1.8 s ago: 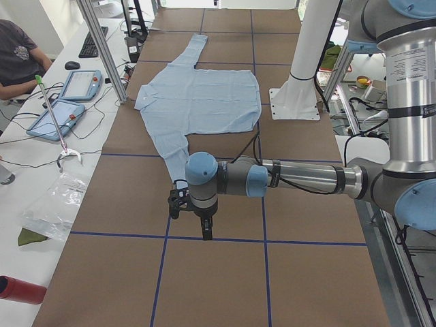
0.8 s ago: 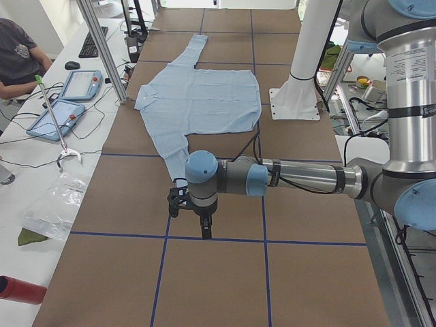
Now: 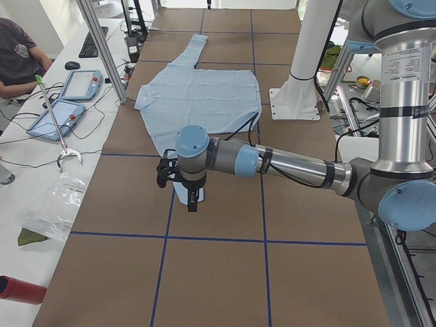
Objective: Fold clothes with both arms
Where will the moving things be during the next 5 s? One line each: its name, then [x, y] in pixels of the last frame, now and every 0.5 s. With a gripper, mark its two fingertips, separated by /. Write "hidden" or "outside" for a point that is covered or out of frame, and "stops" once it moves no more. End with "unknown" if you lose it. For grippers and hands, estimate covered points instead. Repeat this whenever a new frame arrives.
robot's left gripper: [192, 206]/[195, 183] [187, 195]/[190, 172] [182, 188]/[188, 166] [183, 188]/[188, 165] [183, 187]/[188, 164] [182, 186]/[188, 163] [181, 184]/[187, 162] [181, 186]/[187, 163] [182, 187]/[187, 164] [182, 188]/[187, 166] [183, 191]/[188, 169]
robot's right gripper: [210, 12]/[211, 7] [209, 23]/[208, 18] [202, 32]/[201, 27] [203, 36]/[201, 30] [205, 38]/[203, 33] [205, 39]/[204, 35] [205, 39]/[205, 36] [204, 38]/[204, 38] [201, 37]/[201, 37] [192, 37]/[192, 37] [183, 55]/[182, 55]

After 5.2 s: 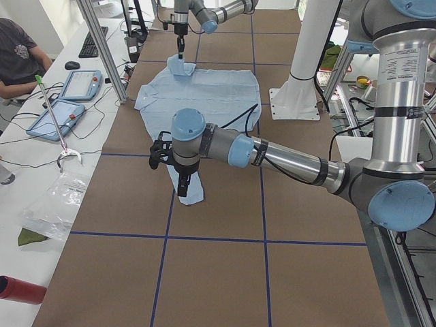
robot's left gripper: [183, 193]/[188, 170] [184, 196]/[188, 173] [184, 196]/[188, 173] [183, 196]/[187, 173] [181, 196]/[182, 173] [197, 189]/[193, 169] [204, 195]/[199, 176] [201, 196]/[197, 178] [200, 196]/[196, 179] [200, 198]/[197, 183] [201, 201]/[198, 188]
robot's right gripper: [180, 60]/[180, 60] [176, 80]/[176, 79] [181, 96]/[181, 96] [190, 111]/[186, 104] [188, 101]/[185, 92] [185, 71]/[185, 64] [188, 49]/[189, 42] [192, 42]/[191, 35] stops

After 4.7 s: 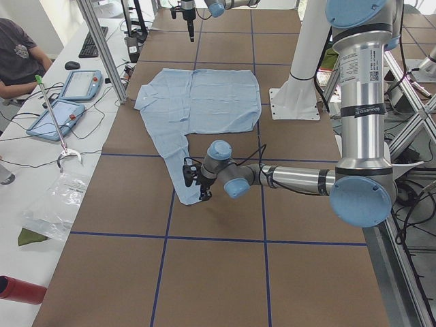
robot's left gripper: [200, 199]/[197, 185] [201, 202]/[198, 190] [201, 204]/[199, 192] [202, 204]/[200, 193] [202, 203]/[200, 194] [202, 200]/[201, 194] [202, 198]/[201, 194] [198, 187]/[198, 187] [177, 170]/[177, 170] [158, 122]/[157, 122] [161, 85]/[161, 85]
robot's right gripper: [193, 43]/[192, 35] [193, 43]/[192, 35] [193, 42]/[192, 35] [193, 42]/[192, 35] [194, 42]/[193, 35] [194, 42]/[193, 35] [193, 42]/[193, 35] [194, 41]/[193, 34] [195, 40]/[194, 33] [197, 37]/[196, 30] [199, 32]/[199, 25]

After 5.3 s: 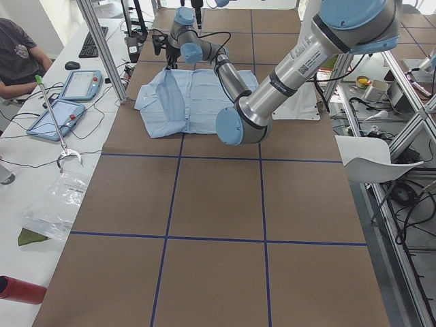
robot's left gripper: [168, 70]/[168, 70] [182, 66]/[181, 66] [191, 74]/[191, 74] [198, 71]/[197, 66] [195, 82]/[193, 69] [186, 92]/[184, 79] [186, 96]/[184, 83] [189, 94]/[188, 81] [190, 94]/[188, 81] [190, 92]/[188, 79] [190, 82]/[189, 68]

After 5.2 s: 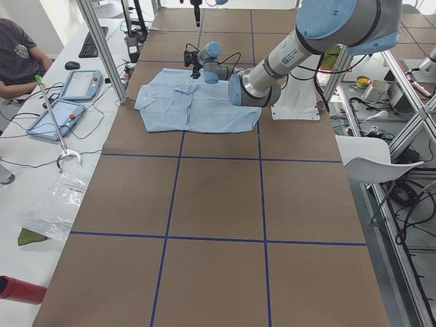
robot's left gripper: [192, 76]/[191, 62] [192, 69]/[191, 55] [198, 82]/[197, 68] [213, 94]/[213, 79] [222, 104]/[222, 89] stops
robot's right gripper: [199, 27]/[198, 21] [199, 26]/[198, 20] [203, 27]/[203, 22] [218, 38]/[218, 34] [234, 55]/[235, 50] [247, 67]/[246, 61] [248, 68]/[248, 62] [248, 68]/[248, 62] [250, 71]/[249, 65] [250, 73]/[250, 68] [250, 74]/[250, 70]

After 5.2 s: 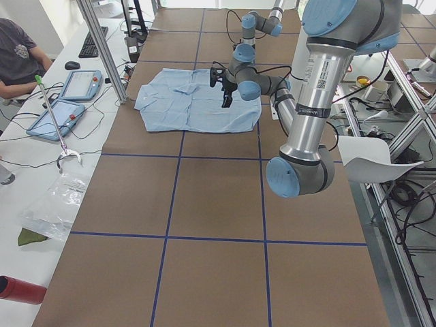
robot's left gripper: [223, 107]/[223, 92] [223, 108]/[222, 93] [223, 110]/[222, 95] [229, 114]/[228, 100] [247, 118]/[243, 105] [253, 129]/[248, 117] [250, 131]/[246, 121] [250, 131]/[247, 123] [250, 130]/[247, 123] [249, 127]/[248, 125] [245, 122]/[245, 122]
robot's right gripper: [250, 74]/[250, 71] [249, 73]/[249, 72] [247, 71]/[247, 71] [246, 69]/[246, 69] [245, 68]/[245, 68] [244, 67]/[244, 67] [243, 67]/[243, 67] [243, 67]/[243, 67] [242, 65]/[242, 65] stops

